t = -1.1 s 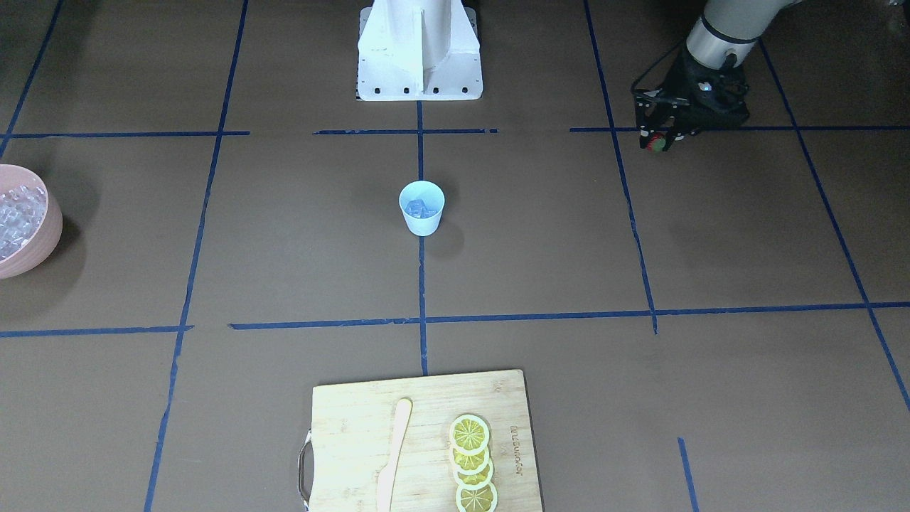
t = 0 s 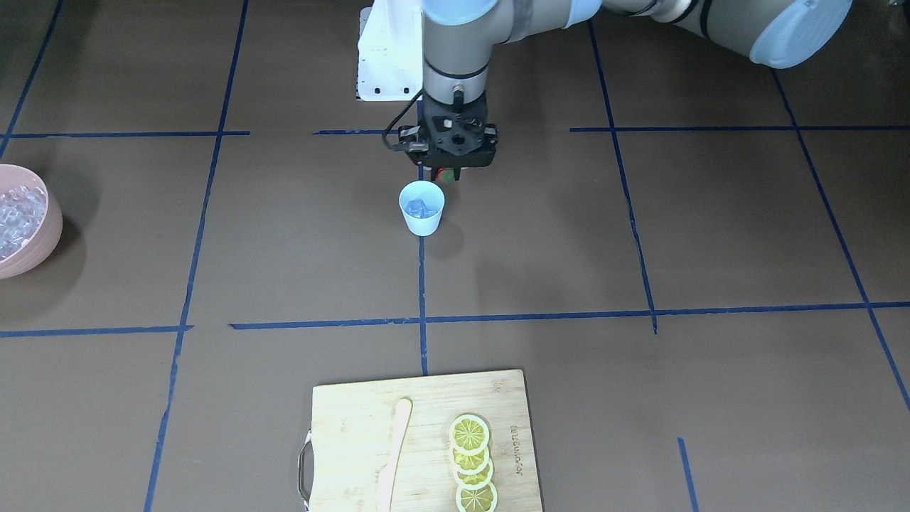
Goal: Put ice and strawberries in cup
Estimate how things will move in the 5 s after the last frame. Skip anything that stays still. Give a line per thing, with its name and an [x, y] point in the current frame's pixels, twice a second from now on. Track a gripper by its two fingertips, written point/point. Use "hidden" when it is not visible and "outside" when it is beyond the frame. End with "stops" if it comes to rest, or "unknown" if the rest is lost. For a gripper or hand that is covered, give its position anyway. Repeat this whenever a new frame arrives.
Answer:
red strawberry: [445, 175] [439, 188] [433, 202] [429, 209] stops
robot's left gripper: [457, 179]/[438, 180] [433, 181]/[414, 181] [431, 179]/[408, 180] [446, 174]/[393, 175] [490, 179]/[436, 174] [644, 195]/[587, 181] [849, 202]/[787, 182] outside outside outside outside

